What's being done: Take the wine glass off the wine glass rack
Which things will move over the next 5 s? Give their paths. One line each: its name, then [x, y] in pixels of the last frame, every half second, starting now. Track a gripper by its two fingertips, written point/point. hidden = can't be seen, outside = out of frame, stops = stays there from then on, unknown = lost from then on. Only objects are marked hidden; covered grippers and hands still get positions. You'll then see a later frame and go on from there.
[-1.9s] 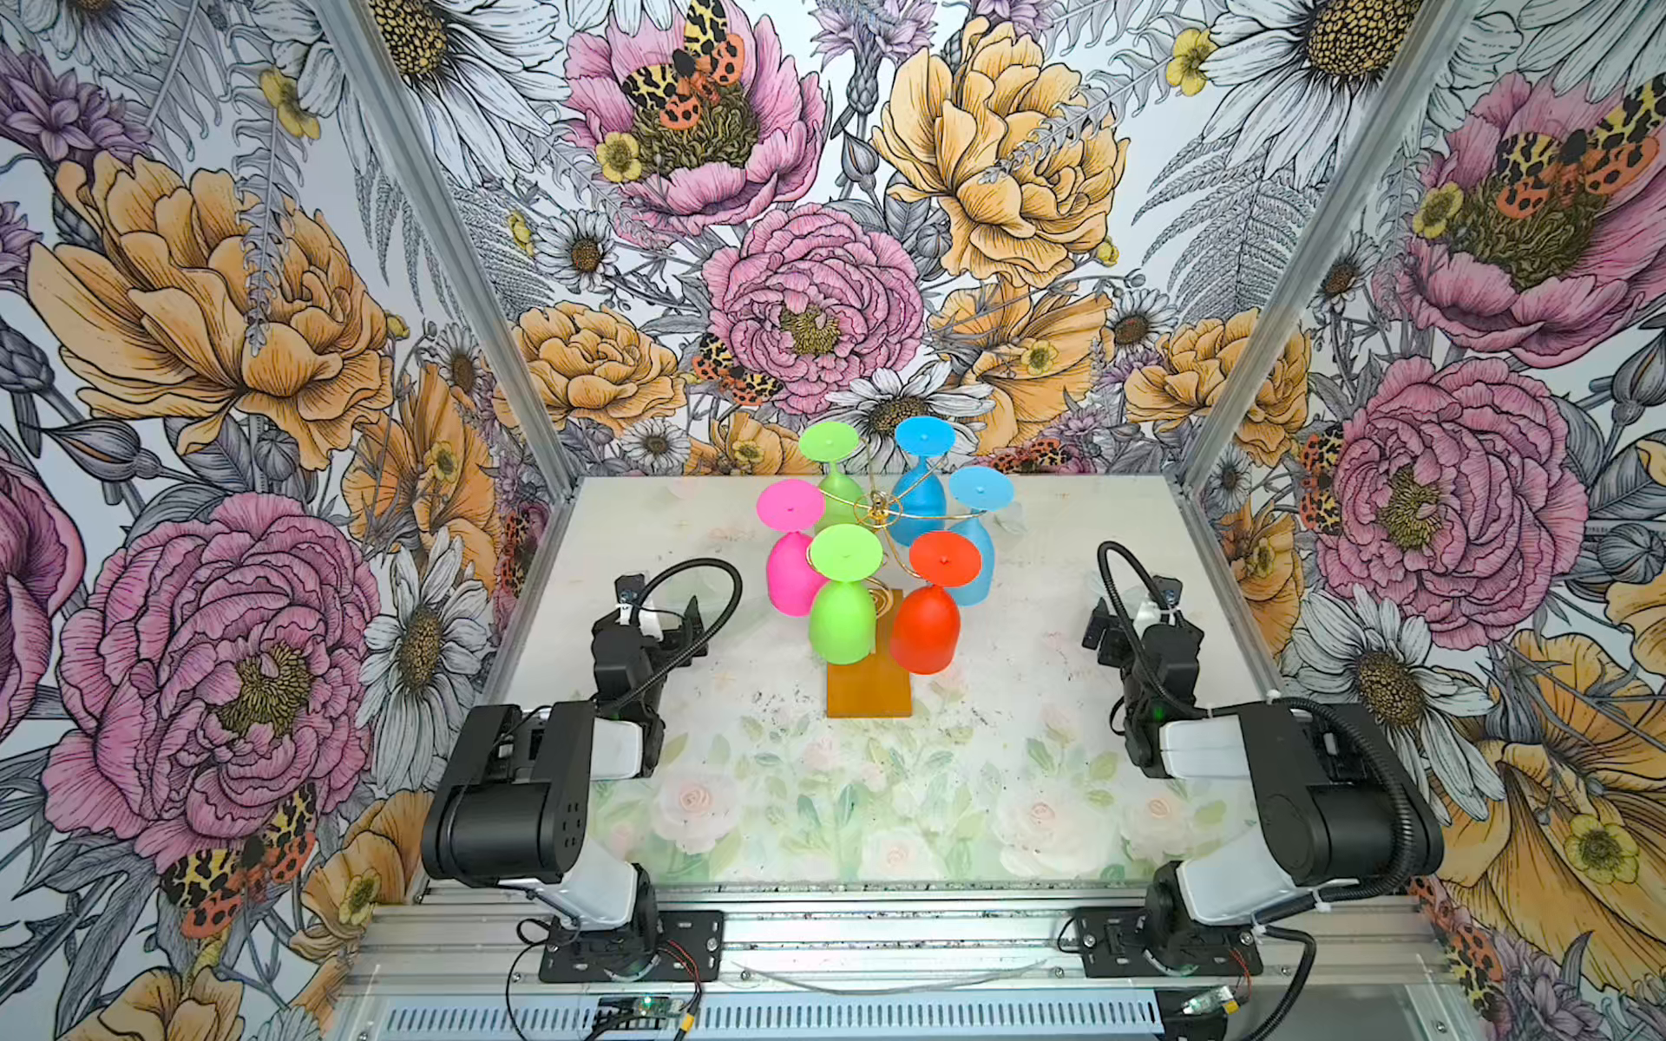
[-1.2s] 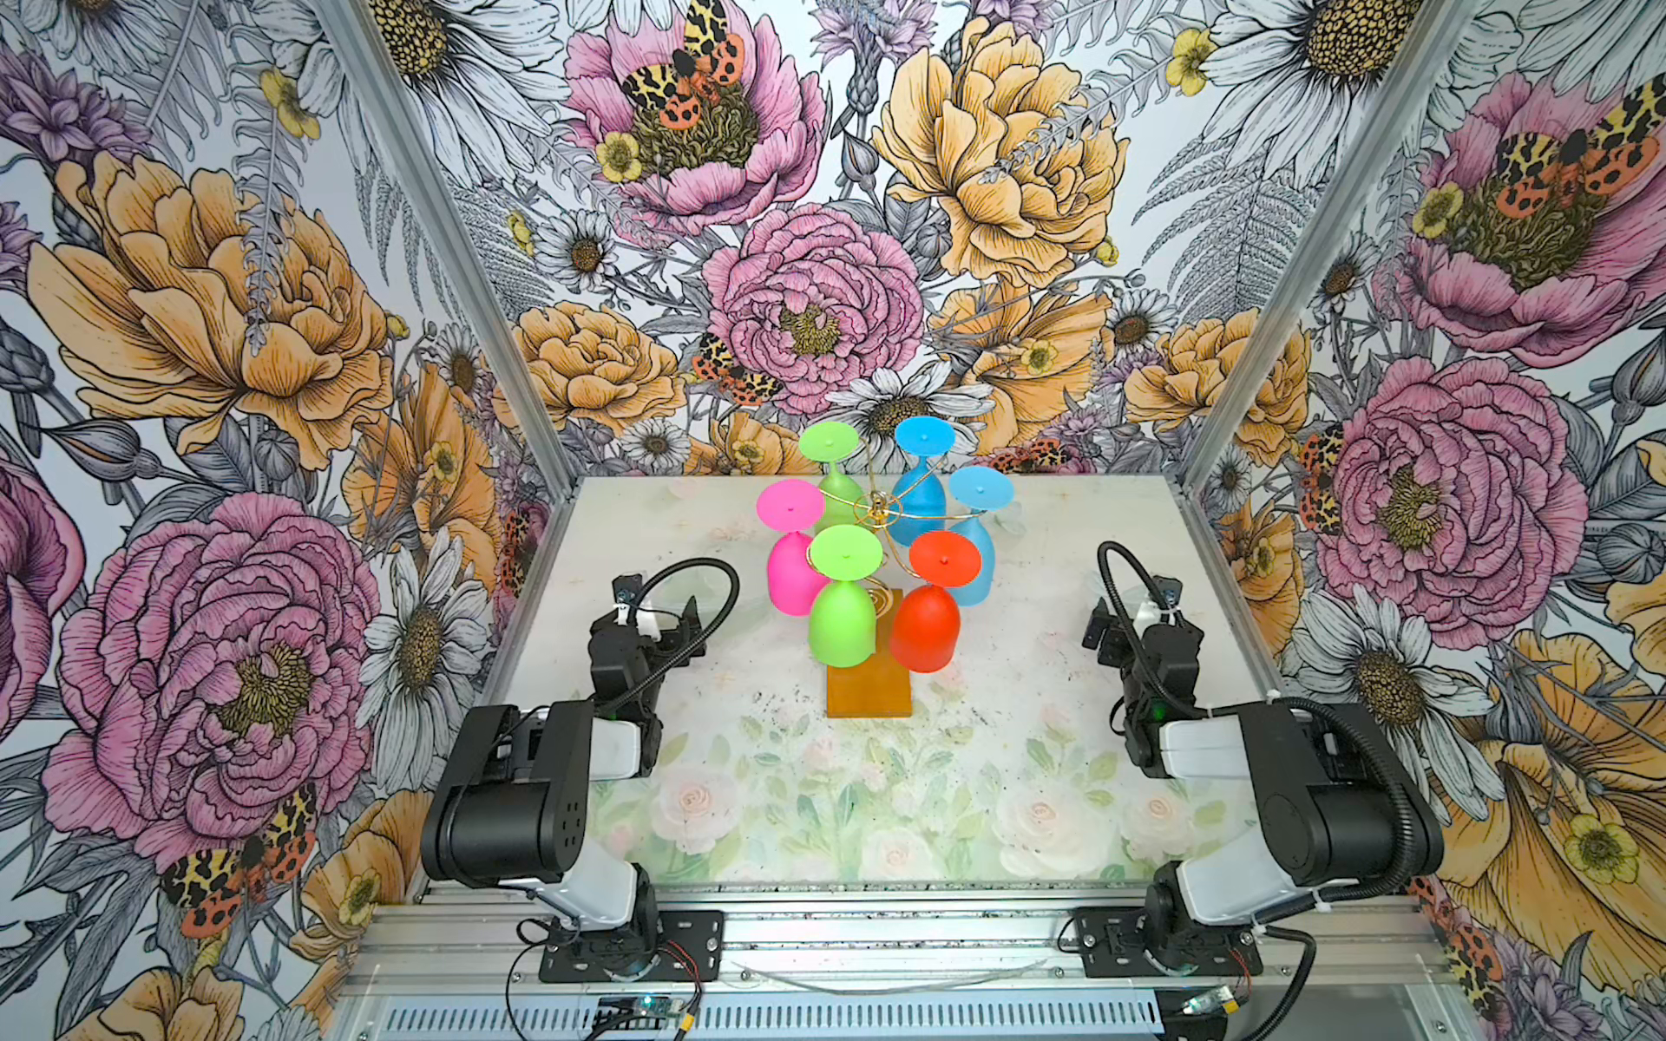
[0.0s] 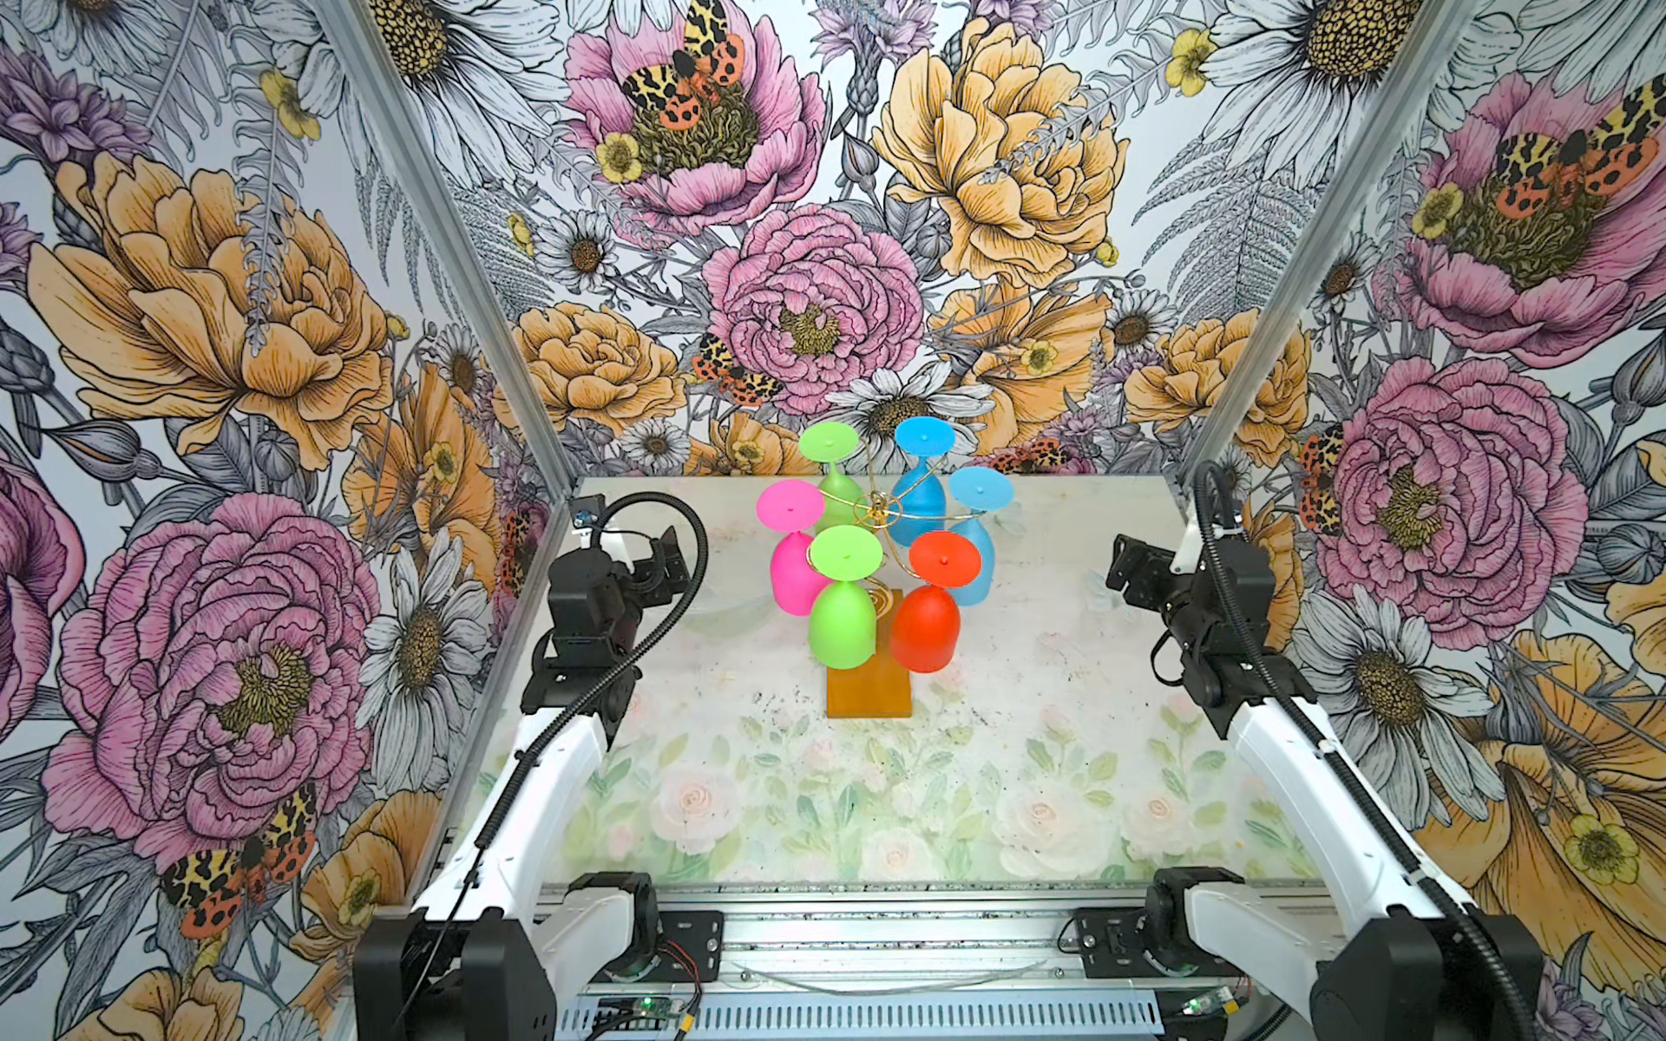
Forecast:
robot's left gripper: [598, 544]/[672, 532] [628, 559]/[703, 564] [657, 586]/[726, 596] stops
robot's right gripper: [1118, 539]/[1181, 556] [1069, 528]/[1098, 547] [1034, 531]/[1050, 550] [986, 555]/[998, 567] [969, 545]/[977, 556] [961, 547]/[966, 554] [961, 547]/[963, 549] [960, 545]/[960, 546] [955, 552]/[955, 553] stops

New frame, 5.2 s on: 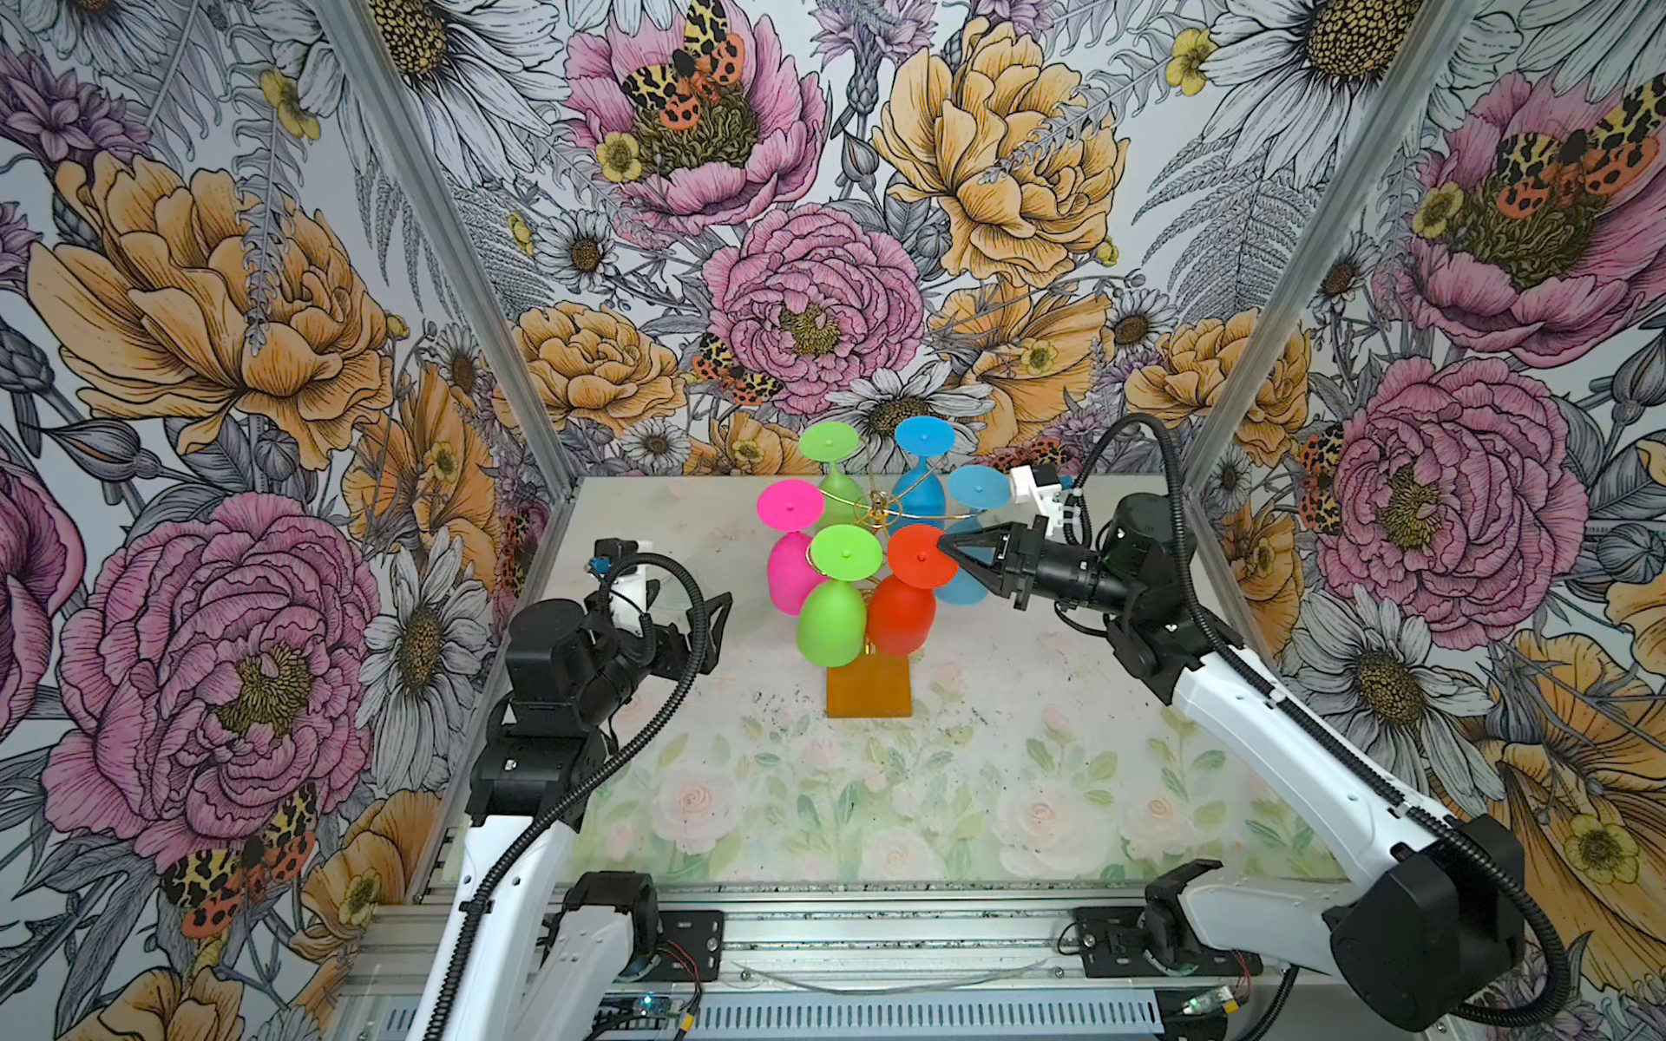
red plastic wine glass: [908, 593] [906, 575] [914, 562] [925, 560] [941, 574] [954, 602] [959, 632] [954, 655] [949, 668] [946, 674] [942, 679]
robot's left gripper: [660, 585]/[729, 599] [660, 585]/[729, 599] [660, 585]/[729, 599] [661, 585]/[729, 598] [662, 582]/[728, 592] [676, 591]/[740, 600] [731, 619]/[780, 632] [821, 668]/[857, 682] [880, 667]/[904, 672] [905, 657]/[922, 661] [888, 663]/[906, 671]
robot's right gripper: [939, 542]/[939, 543] [941, 524]/[941, 525] [952, 510]/[952, 512] [965, 512]/[965, 513] [983, 527]/[983, 528] [992, 562]/[993, 563] [985, 601]/[985, 601] [973, 633]/[973, 633] [965, 649]/[966, 648] stops

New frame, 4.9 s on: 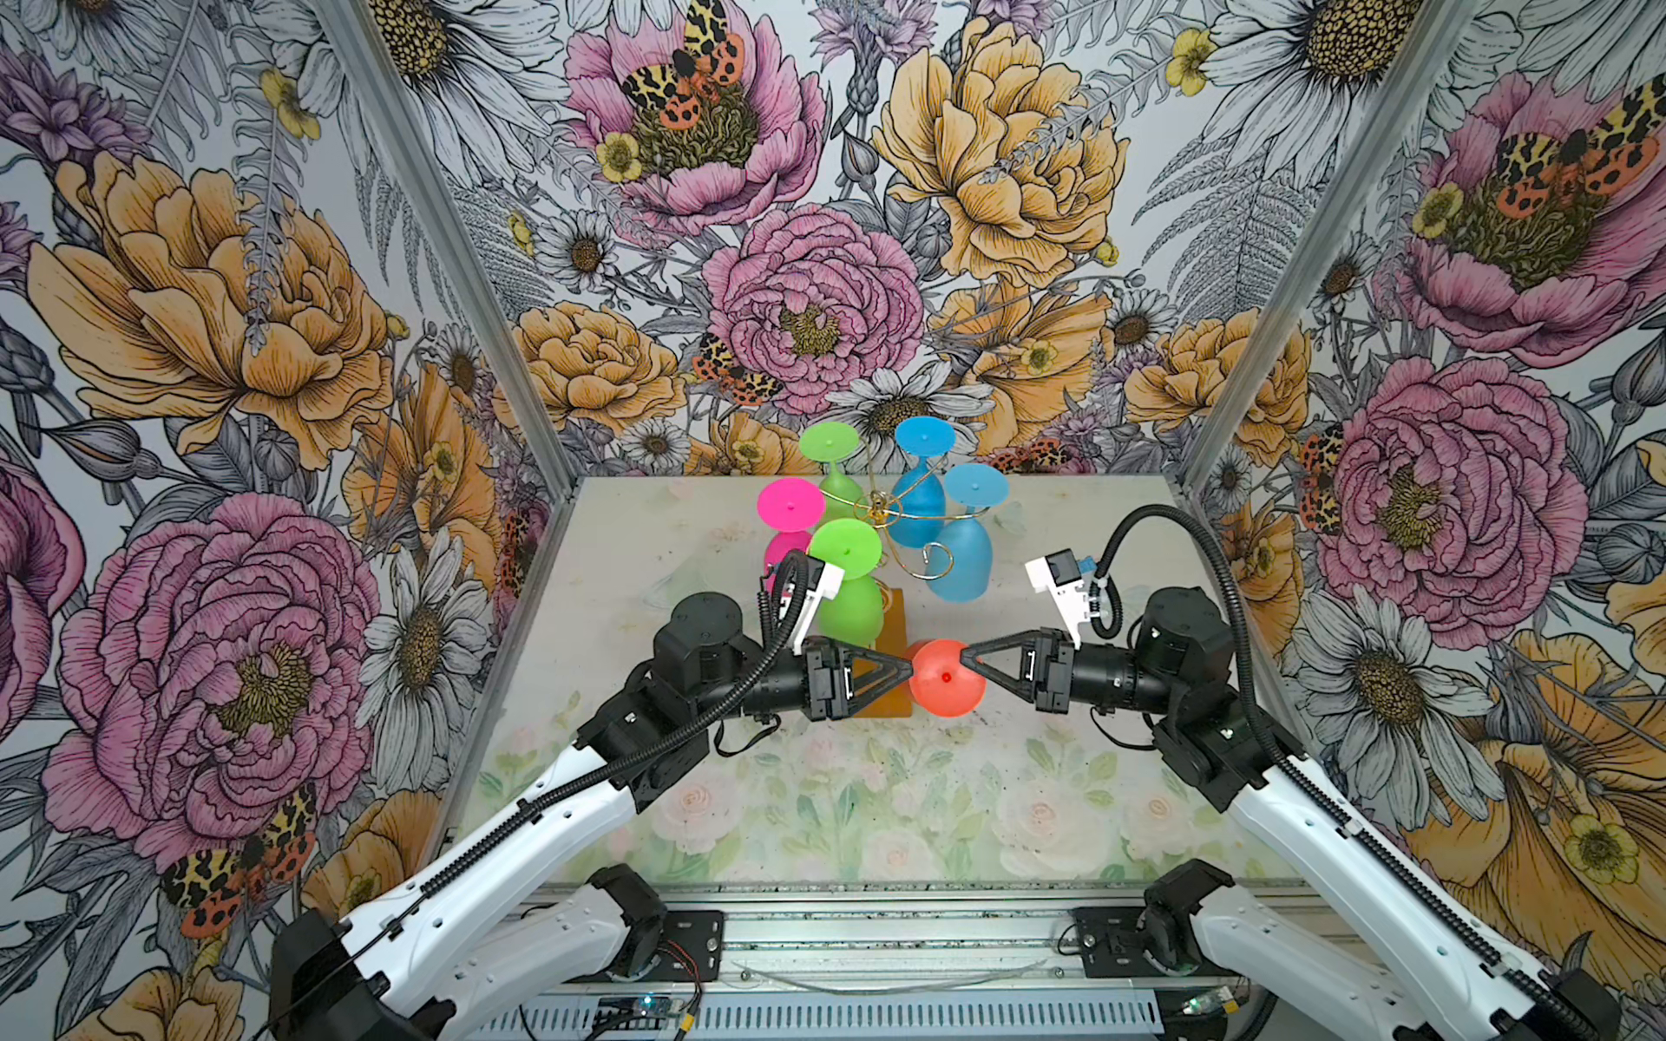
robot's left gripper: [894, 663]/[911, 670] [892, 673]/[910, 681] [905, 685]/[913, 689] [909, 691]/[910, 692] [911, 695]/[912, 695] [938, 731]/[939, 733] [951, 770]/[953, 773] [949, 784]/[949, 787] [933, 783]/[933, 786] [917, 773]/[917, 776] [907, 762]/[906, 764]
robot's right gripper: [960, 656]/[961, 655] [948, 667]/[948, 666] [943, 662]/[943, 662] [943, 659]/[943, 658] [949, 658]/[951, 653] [1005, 615]/[1016, 612] [1019, 607]/[1039, 623] [1030, 607]/[1060, 622] [1011, 609]/[1035, 619] [1002, 641]/[1013, 644] [1001, 644]/[1010, 647]

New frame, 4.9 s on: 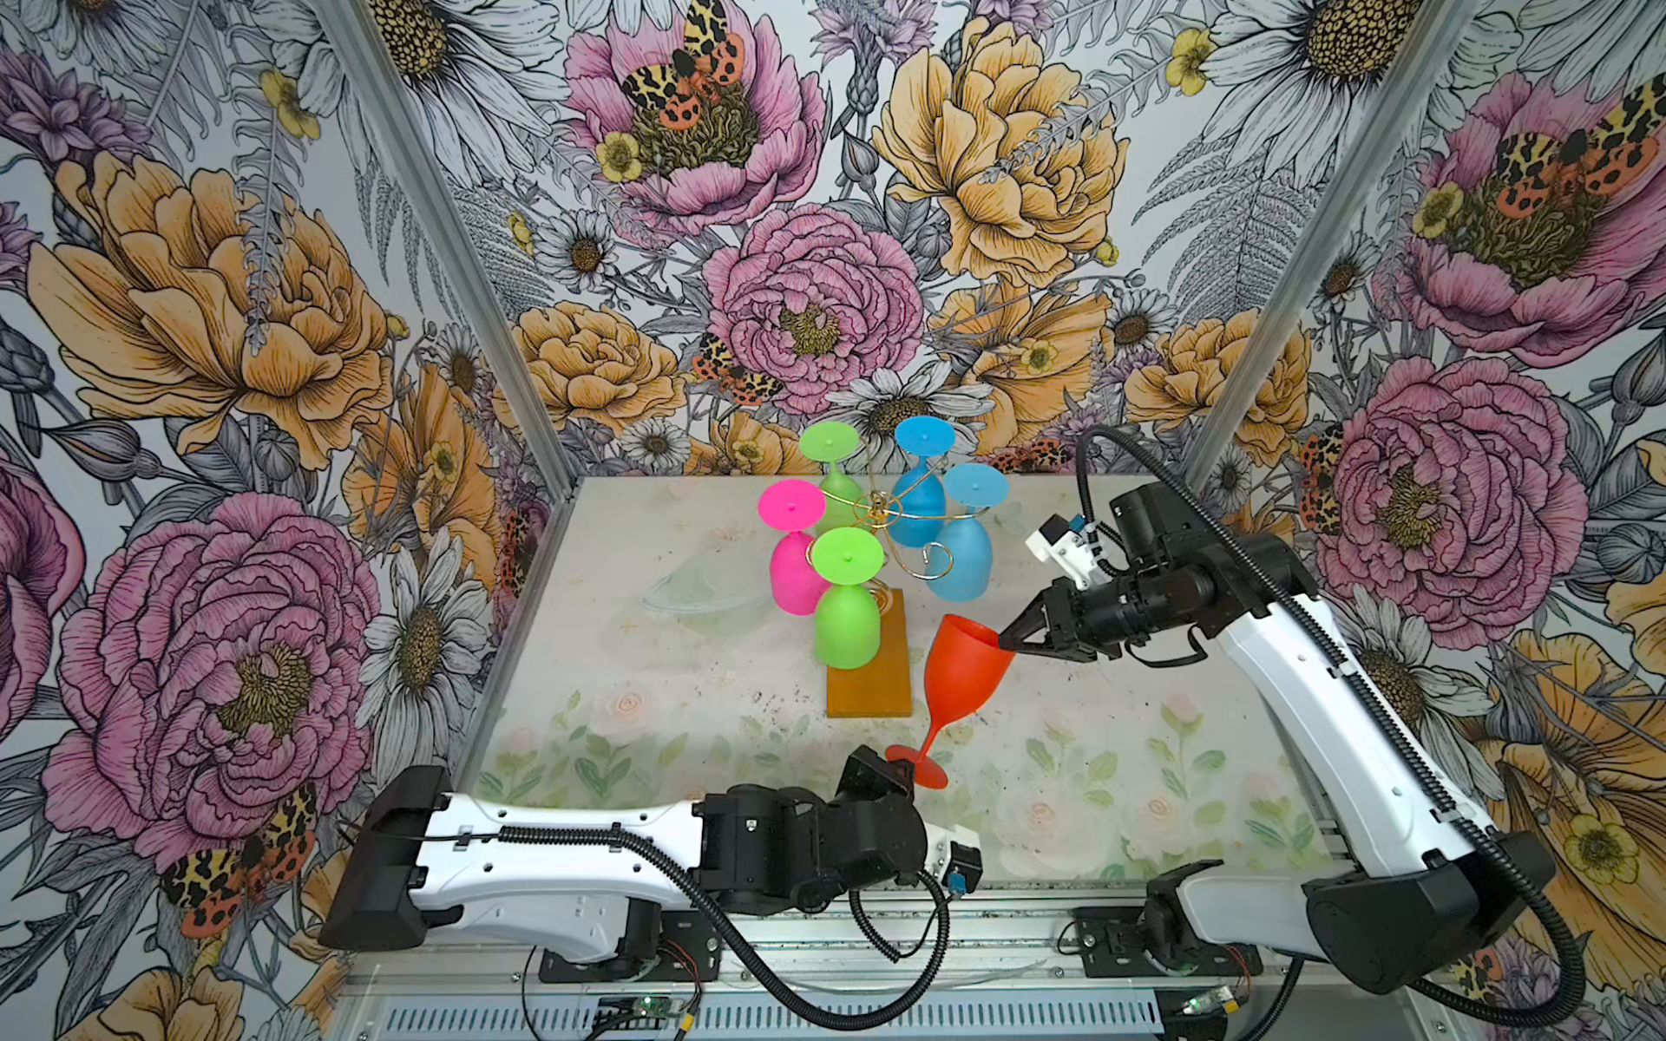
red plastic wine glass: [958, 687] [958, 682] [956, 686] [968, 686] [984, 685] [1024, 667] [1056, 628] [1050, 567] [1026, 512] [1003, 499] [982, 502]
robot's left gripper: [908, 763]/[907, 766] [902, 754]/[901, 756] [894, 750]/[892, 753] [899, 747]/[889, 762] [905, 737]/[892, 788] [857, 705]/[886, 780] [778, 668]/[843, 725] [726, 657]/[801, 697] [723, 664]/[798, 702] [726, 671]/[799, 712] [729, 674]/[802, 716]
robot's right gripper: [1001, 643]/[1010, 647] [1001, 647]/[1009, 650] [1007, 657]/[1008, 658] [1010, 661]/[1011, 661] [1029, 658]/[1030, 658] [1076, 642]/[1077, 642] [1104, 602]/[1105, 602] [1092, 538]/[1094, 538] [1063, 489]/[1065, 489] [1043, 466]/[1044, 466] [1017, 480]/[1018, 481]

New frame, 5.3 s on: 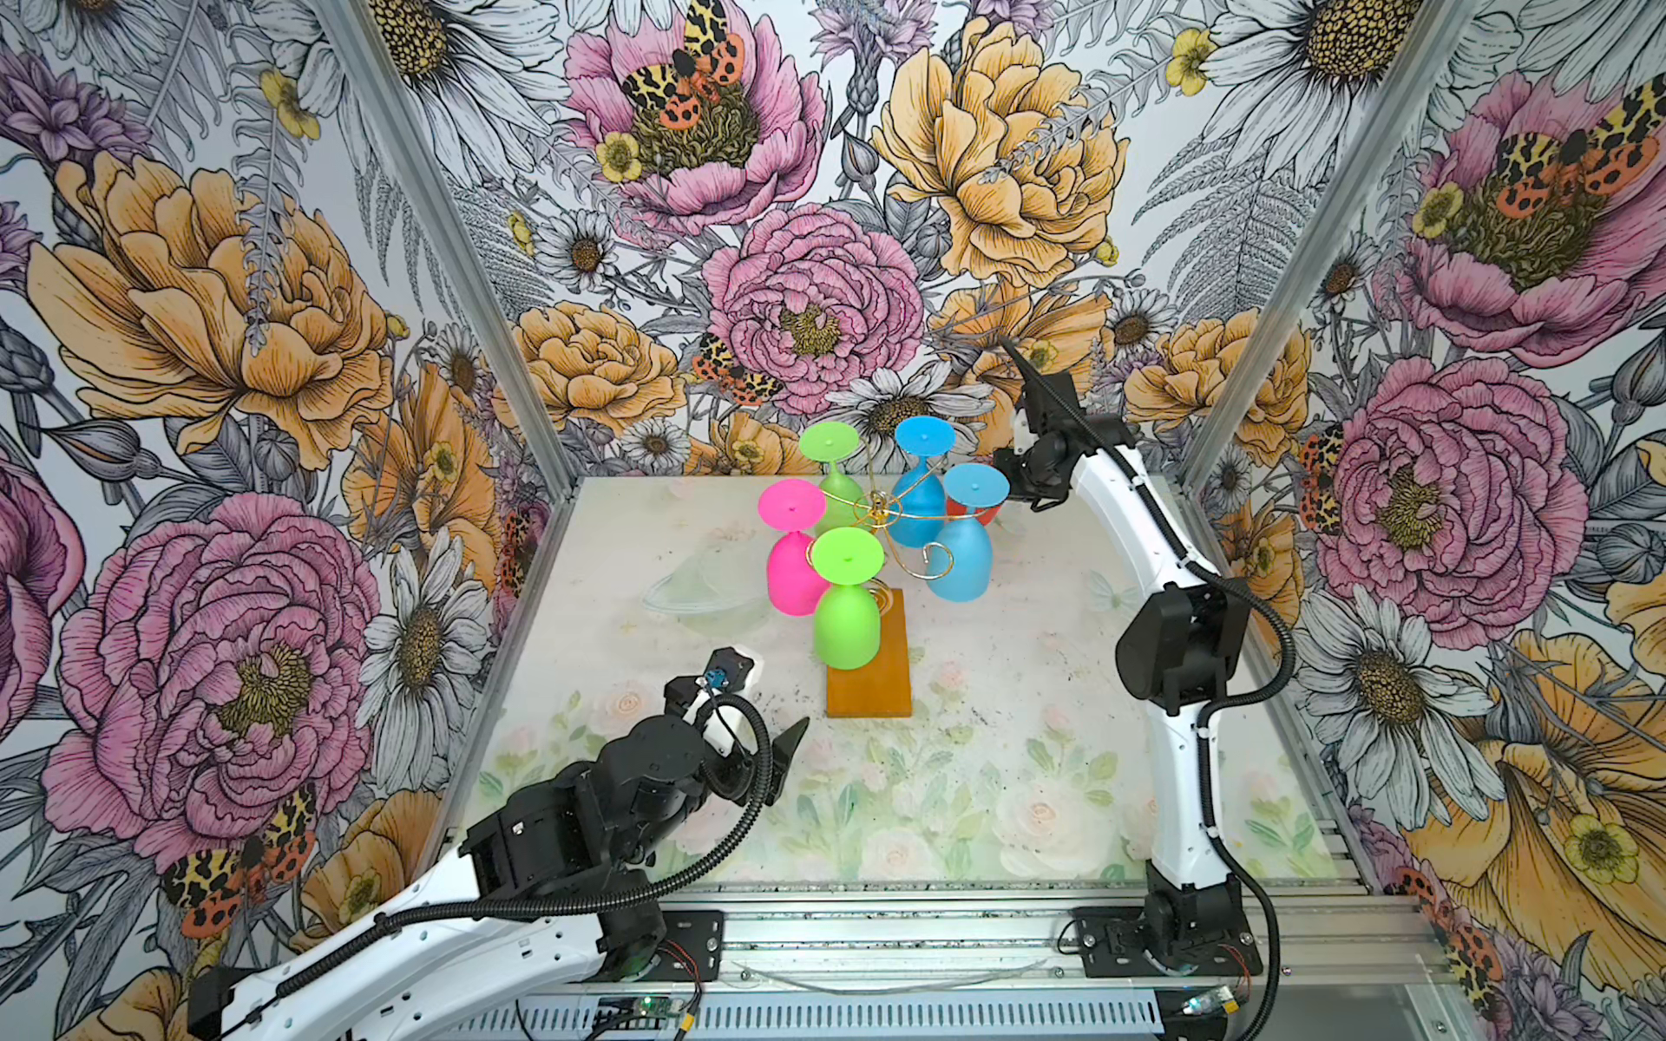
robot's left gripper: [735, 678]/[806, 722] [739, 683]/[808, 729] [747, 688]/[814, 737] [749, 689]/[816, 739] [749, 689]/[815, 739] [716, 670]/[788, 706] [699, 645]/[773, 667] stops
robot's right gripper: [1005, 487]/[1006, 487] [1000, 490]/[1001, 490] [997, 486]/[1002, 486] [990, 485]/[1006, 486] [994, 470]/[1038, 473] [1018, 430]/[1066, 438] [1006, 444]/[1041, 454] [987, 481]/[1013, 493] [986, 475]/[1000, 485] [984, 475]/[991, 482] [987, 470]/[990, 473]

